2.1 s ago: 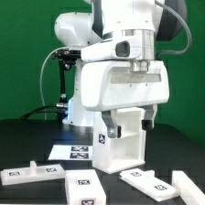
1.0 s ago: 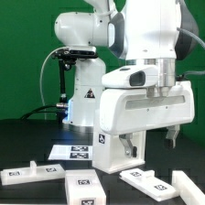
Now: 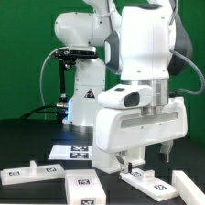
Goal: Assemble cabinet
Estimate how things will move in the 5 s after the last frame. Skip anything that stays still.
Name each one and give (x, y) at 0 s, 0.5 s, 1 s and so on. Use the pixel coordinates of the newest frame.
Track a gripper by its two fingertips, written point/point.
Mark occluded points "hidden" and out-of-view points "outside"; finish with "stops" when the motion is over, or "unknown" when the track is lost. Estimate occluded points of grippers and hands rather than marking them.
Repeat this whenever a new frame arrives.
white cabinet door with handle: (149, 184) (149, 184) (144, 183) (131, 176) (110, 164) (87, 157) (66, 148) (48, 145) (40, 148) (23, 153) (21, 158)
gripper: (130, 175)/(161, 165) (130, 183)/(160, 173) (140, 180)/(150, 177) (120, 168)/(130, 164) (111, 161)/(122, 158) (73, 146)/(84, 143) (57, 141)/(67, 138) (43, 140)/(52, 137) (30, 144)/(36, 139) (19, 147)/(25, 142) (18, 156)/(22, 150)

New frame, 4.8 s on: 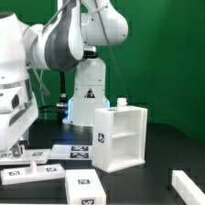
white cabinet door with handle: (21, 157) (22, 161) stops
gripper: (17, 153)/(22, 148) (18, 156)/(22, 150) (12, 143)/(31, 130) (26, 140)/(53, 129) (42, 136)/(73, 127) (73, 137)/(104, 129) (110, 138)/(136, 131) (105, 138)/(134, 130) (116, 136)/(144, 128) (108, 128)/(136, 124) (100, 131)/(128, 127)

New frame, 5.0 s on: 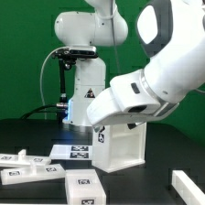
white cabinet body with shelf: (119, 138) (119, 138) (119, 138) (118, 138) (118, 138) (120, 138) (125, 134) (128, 131) (126, 129) (139, 140) (148, 149)
gripper: (100, 131)/(128, 127) (99, 131)/(127, 128) (93, 131)/(121, 128) (86, 132)/(114, 128) (87, 129)/(108, 127) (97, 128)/(100, 128) (102, 125)/(104, 125) (105, 116)/(106, 116) (90, 118)/(92, 118) (98, 128)/(100, 128) (109, 137)/(110, 137)

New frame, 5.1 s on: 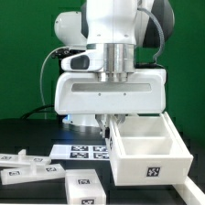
white cabinet body with shelf: (147, 149) (144, 165) (147, 172) (153, 178) (157, 188) stops
gripper: (108, 139)/(110, 139) (104, 153)/(106, 153) (109, 161)/(110, 161) (114, 172)/(116, 172) (117, 181)/(119, 181) (117, 184)/(118, 184) (104, 170)/(139, 169) (66, 149)/(111, 147) (67, 150)/(111, 148) (38, 145)/(82, 143) (16, 154)/(57, 148)

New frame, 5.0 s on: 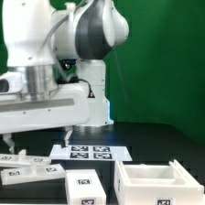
white cabinet door with handle: (33, 174) (33, 174) (33, 174) (33, 174) (34, 170) (56, 152) (74, 142) (108, 136) (117, 138) (130, 138) (143, 138)
gripper: (16, 154)/(57, 148) (9, 156)/(50, 151) (8, 171)/(48, 166) (18, 171)/(38, 168) (30, 168)/(33, 167) (63, 147)/(66, 147) (71, 138)/(73, 138) (110, 132)/(110, 133) (122, 132)/(122, 133) (136, 135)/(137, 136) (146, 135)/(147, 136)

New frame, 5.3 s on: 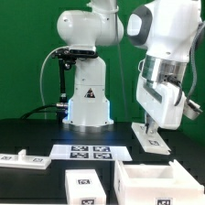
white cabinet door with handle: (150, 138) (150, 142) (149, 146) (148, 150) (147, 152) (149, 152) (153, 155) (155, 158) (158, 160) (163, 166) (166, 169)
gripper: (149, 132)/(150, 134) (150, 138)/(151, 139) (150, 140)/(151, 141) (147, 144)/(147, 145) (144, 145)/(145, 146) (148, 147)/(149, 148) (150, 148)/(151, 149) (153, 152)/(154, 153) (155, 153)/(156, 154) (160, 160)/(161, 160) (165, 163)/(166, 164)

